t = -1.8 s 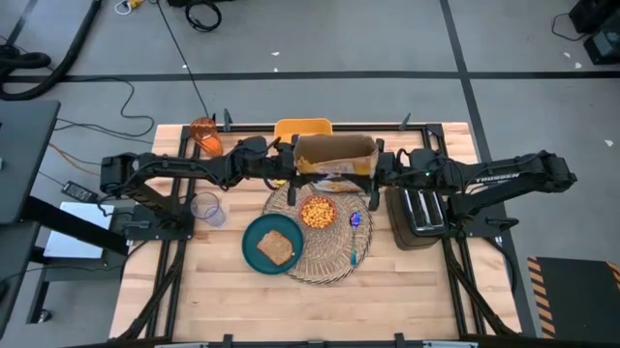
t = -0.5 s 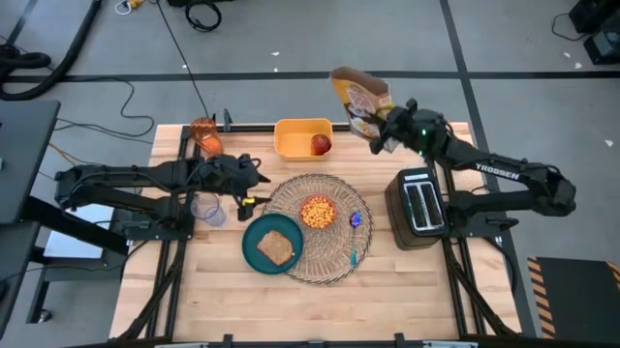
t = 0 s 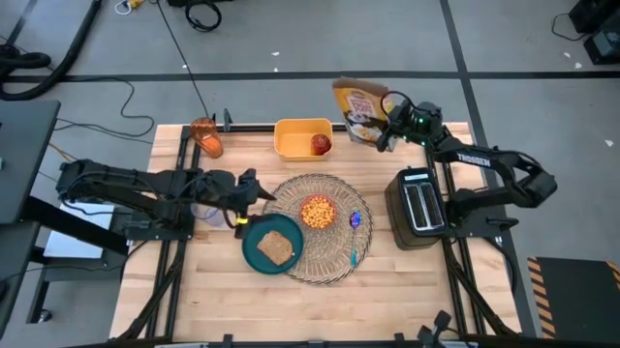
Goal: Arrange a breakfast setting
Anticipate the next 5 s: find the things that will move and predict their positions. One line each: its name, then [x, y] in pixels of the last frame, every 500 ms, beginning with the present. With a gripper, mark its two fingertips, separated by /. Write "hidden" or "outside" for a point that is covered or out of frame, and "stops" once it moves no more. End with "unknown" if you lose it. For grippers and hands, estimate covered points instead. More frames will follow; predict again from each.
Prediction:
yellow cereal box: [364, 113] [364, 119] [375, 126] [380, 130] stops
robot's left gripper: [276, 200]/[275, 218] [277, 201]/[275, 219] [277, 198]/[276, 216] [277, 198]/[275, 217] [277, 198]/[275, 217] [277, 219]/[272, 239] [282, 236]/[280, 254] [297, 242]/[292, 257] [296, 250]/[293, 257] stops
robot's right gripper: [369, 117]/[370, 116] [369, 128]/[372, 123] [376, 137]/[386, 124] [387, 134]/[398, 121] [392, 122]/[403, 108] [406, 119]/[409, 97] [384, 154]/[382, 130] [369, 175]/[367, 153] [368, 170]/[368, 151] stops

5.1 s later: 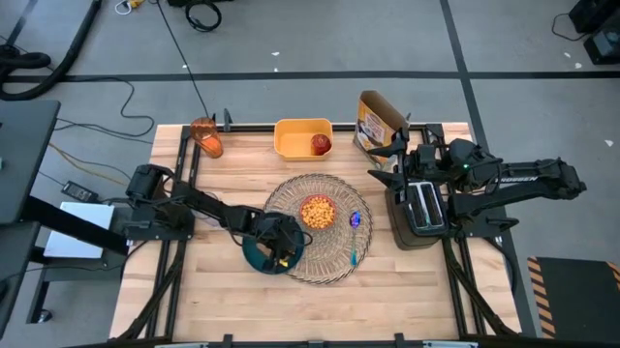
red apple: [321, 144] [321, 144] [321, 144] [321, 144] [321, 144] [321, 144] [321, 144] [321, 144] [321, 144] [319, 139] [308, 127]
robot's left gripper: [296, 252]/[294, 256] [297, 252]/[296, 255] [299, 241]/[298, 243] [316, 205]/[316, 208] [312, 179]/[314, 191] [308, 126]/[313, 134] [320, 126]/[324, 134] [321, 132]/[324, 138] [322, 134]/[323, 138] [323, 135]/[324, 136] [310, 118]/[311, 119]
robot's right gripper: [368, 170]/[368, 151] [369, 169]/[369, 150] [369, 170]/[368, 151] [364, 172]/[363, 154] [360, 172]/[361, 150] [356, 166]/[360, 144] [355, 174]/[358, 152] [355, 178]/[357, 156] stops

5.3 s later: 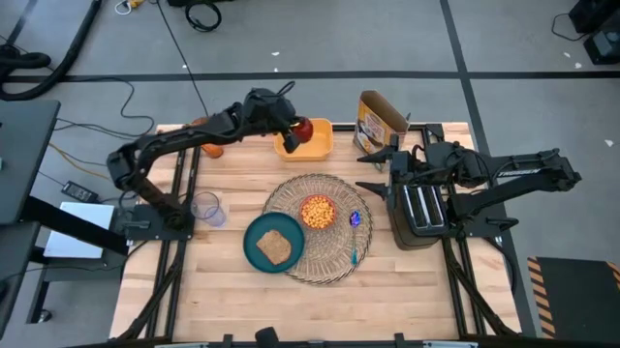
red apple: [301, 130] [299, 160] [293, 177] [288, 188] stops
robot's left gripper: [304, 121]/[304, 122] [300, 148]/[300, 149] [294, 173]/[294, 173] [290, 181]/[290, 181] [290, 183]/[291, 184] [288, 180]/[292, 187] [286, 172]/[291, 182] [252, 142]/[260, 151] [211, 124]/[222, 130] [207, 129]/[218, 134] [212, 134]/[214, 135]
robot's right gripper: [355, 182]/[357, 160] [357, 192]/[357, 170] [347, 216]/[347, 194] [331, 244]/[329, 222] [322, 260]/[320, 238] [322, 258]/[320, 236] [324, 257]/[321, 235] [325, 260]/[323, 238] [328, 264]/[324, 242] [329, 266]/[325, 243] [330, 272]/[325, 250]

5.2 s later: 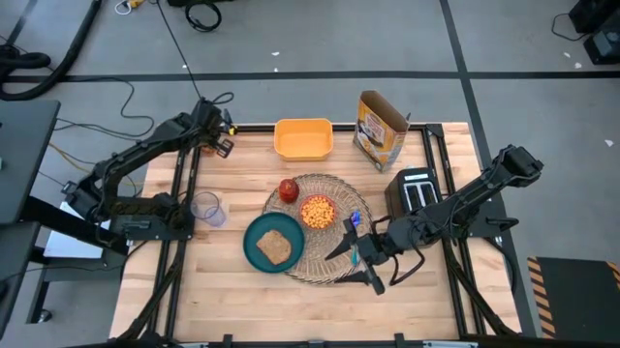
translucent orange cup: [206, 136] [205, 131] [238, 145] [276, 179] [301, 195] [308, 199] [310, 198] [315, 187] [327, 166] [335, 166] [343, 161]
robot's left gripper: [213, 135]/[214, 135] [215, 134]/[216, 134] [240, 148]/[240, 149] [271, 183]/[272, 184] [295, 207]/[295, 208] [305, 213]/[305, 214] [305, 210]/[305, 215] [268, 204]/[266, 220] [251, 232]/[246, 247] [255, 228]/[252, 242] [262, 218]/[260, 234]
robot's right gripper: [335, 282]/[325, 260] [325, 262]/[320, 239] [320, 238]/[321, 215] [311, 213]/[315, 185] [311, 223]/[312, 196] [311, 220]/[314, 198] [313, 218]/[316, 196] [321, 206]/[327, 185] [329, 184]/[334, 165] [333, 183]/[336, 164] [328, 176]/[337, 158]

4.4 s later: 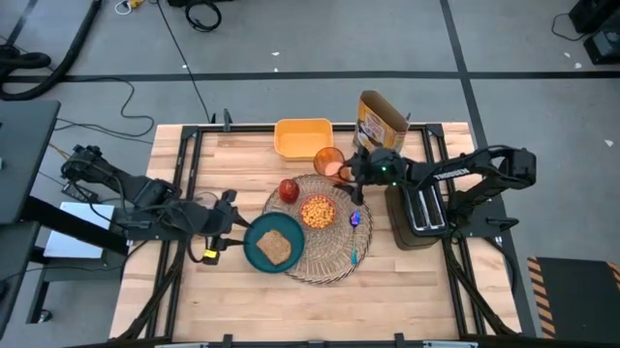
translucent orange cup: [333, 167] [341, 162] [349, 157] [346, 158] [343, 160] [342, 159] [342, 158] [340, 162] [337, 166] [330, 163] [323, 159]
robot's left gripper: [253, 229]/[250, 243] [262, 220]/[259, 236] [261, 218]/[258, 233] [259, 219]/[256, 234] [257, 221]/[254, 236] [255, 221]/[252, 235] [255, 221]/[252, 235] [255, 221]/[252, 235] [253, 228]/[250, 242] stops
robot's right gripper: [333, 185]/[336, 166] [328, 176]/[337, 158] [336, 170]/[353, 158] [326, 177]/[345, 170] [327, 174]/[345, 170] [331, 168]/[349, 164] [333, 169]/[350, 164] [328, 174]/[345, 168] [328, 180]/[342, 171] [322, 180]/[336, 169] [315, 177]/[326, 165]

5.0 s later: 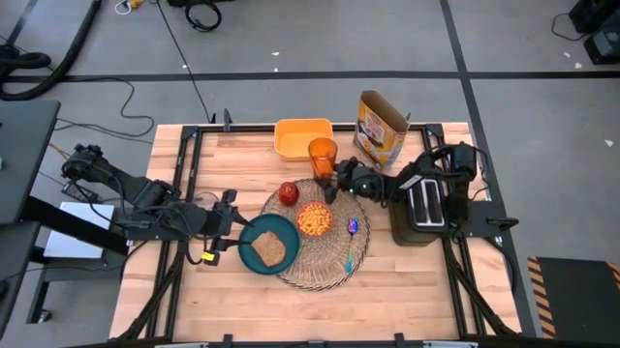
translucent orange cup: [323, 159] [322, 163] [314, 163] [317, 161] [320, 165] [321, 165] [321, 165] [325, 163] [329, 167] [330, 172] [327, 175]
robot's left gripper: [255, 228]/[251, 243] [256, 228]/[252, 243] [257, 226]/[254, 241] [285, 184]/[285, 198] [317, 170]/[316, 181] [323, 163]/[323, 175] [321, 163]/[321, 172] [323, 171]/[323, 173] [326, 177]/[326, 177] [328, 182]/[328, 183] [324, 185]/[323, 187]
robot's right gripper: [315, 177]/[326, 165] [316, 180]/[325, 166] [310, 184]/[317, 169] [312, 182]/[319, 164] [320, 181]/[328, 163] [321, 183]/[329, 166] [320, 183]/[328, 166] [320, 185]/[329, 166] [351, 186]/[360, 165] [365, 181]/[375, 159] [363, 183]/[373, 162]

